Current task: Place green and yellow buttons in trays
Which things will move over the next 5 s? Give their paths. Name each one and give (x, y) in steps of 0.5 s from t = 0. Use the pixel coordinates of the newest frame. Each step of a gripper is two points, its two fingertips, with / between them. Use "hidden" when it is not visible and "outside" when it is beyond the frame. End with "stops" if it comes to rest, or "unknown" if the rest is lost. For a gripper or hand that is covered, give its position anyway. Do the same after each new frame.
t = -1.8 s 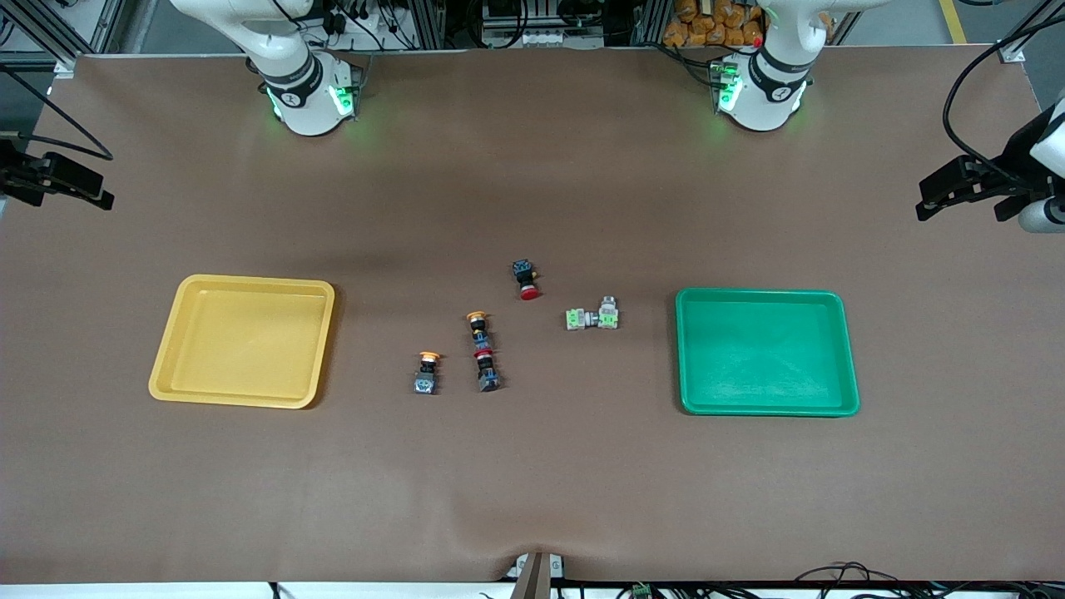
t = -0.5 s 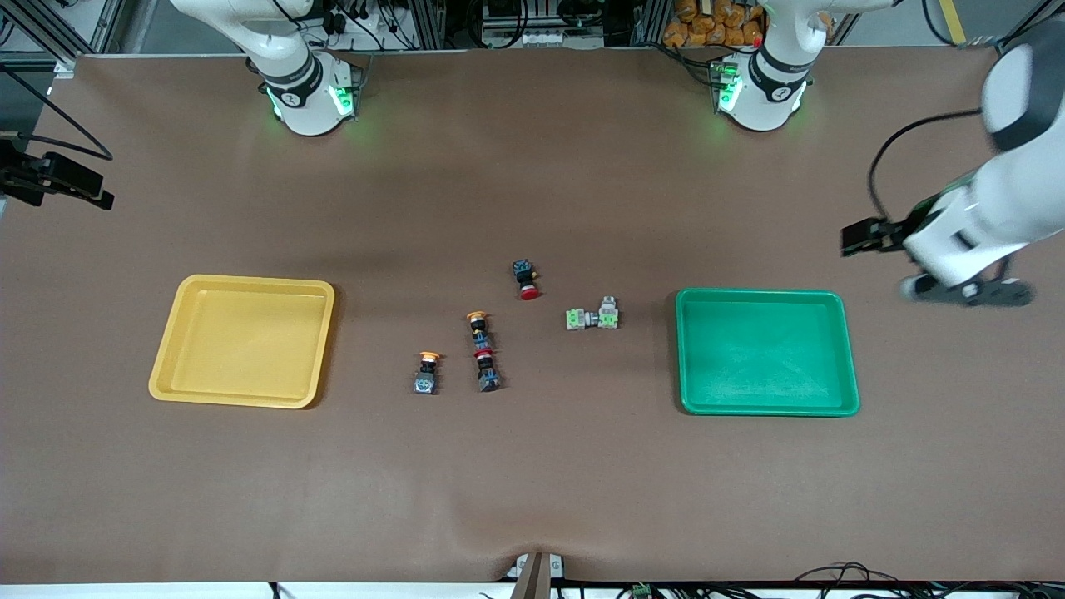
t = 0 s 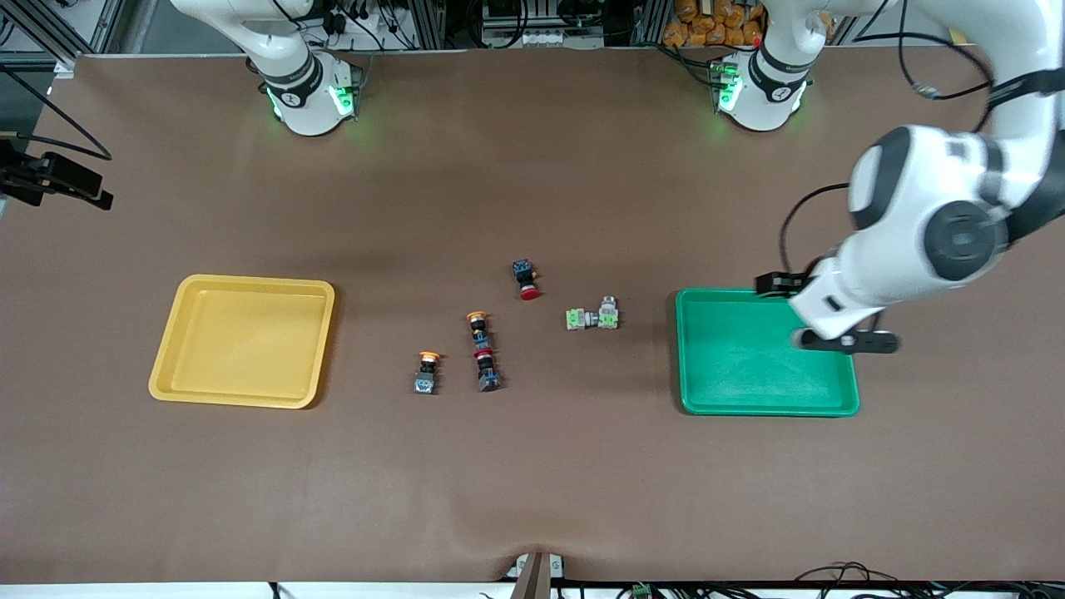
green and white button: (609, 313) (609, 313) hidden hidden hidden hidden hidden hidden (727, 349) hidden (727, 349)
robot's left gripper: (763, 295)/(819, 297) (666, 312)/(715, 312) (612, 307)/(656, 311) (592, 294)/(634, 300) (594, 303)/(630, 309) (605, 310)/(619, 313) (644, 320)/(659, 322) (717, 336)/(732, 337) (714, 342)/(748, 344) (702, 353)/(749, 357) (637, 366)/(683, 366)
robot's right gripper: (43, 200)/(108, 203) (42, 203)/(107, 206) (33, 239)/(99, 243) (33, 259)/(99, 263) (49, 275)/(113, 279) (97, 304)/(155, 307) (168, 325)/(221, 325) (189, 330)/(241, 328) (233, 359)/(281, 357) (318, 367)/(361, 364) (384, 375)/(426, 378)

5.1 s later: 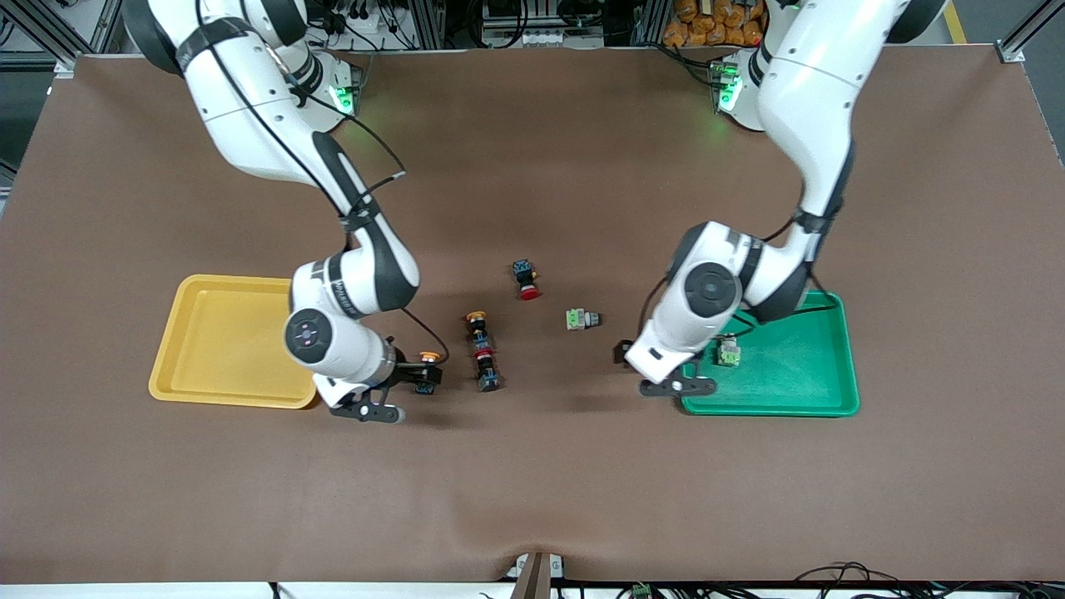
green and white button: (582, 319) hidden hidden hidden hidden hidden hidden (770, 374) stops
yellow-capped button: (426, 373) (426, 373) (382, 379) (327, 384) (226, 373) (199, 362) stops
yellow-capped button: (479, 331) (479, 331) (479, 331) (479, 331) (479, 331) (479, 331) (479, 331) (479, 331) (479, 331) (479, 331) (449, 338)
robot's left gripper: (628, 365)/(674, 364) (567, 347)/(611, 341) (558, 331)/(600, 327) (562, 326)/(598, 322) (606, 335)/(637, 332) (722, 360)/(755, 358) (762, 375)/(795, 372) (769, 384)/(818, 380) (788, 392)/(840, 387) (833, 321)/(897, 315) (855, 239)/(926, 239)
robot's right gripper: (391, 376)/(433, 380) (409, 383)/(437, 387) (410, 387)/(429, 390) (320, 398)/(339, 398) (200, 383)/(218, 383) (171, 373)/(207, 370) (280, 376)/(320, 359) (401, 347)/(444, 332) (454, 337)/(496, 329) (463, 336)/(503, 328) (475, 336)/(489, 333)

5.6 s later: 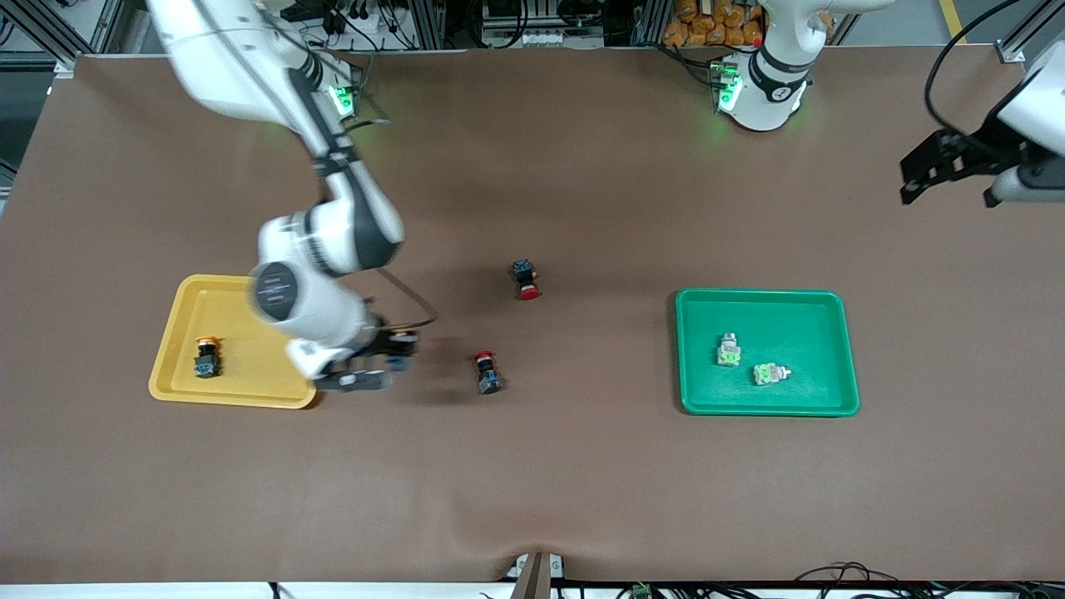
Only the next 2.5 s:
yellow-capped button: (399, 349) (284, 353) (242, 358) stops
robot's right gripper: (389, 352)/(404, 352) (265, 359)/(279, 360) (219, 352)/(254, 350) (123, 300)/(176, 293) (95, 233)/(152, 225) (85, 215)/(145, 208)

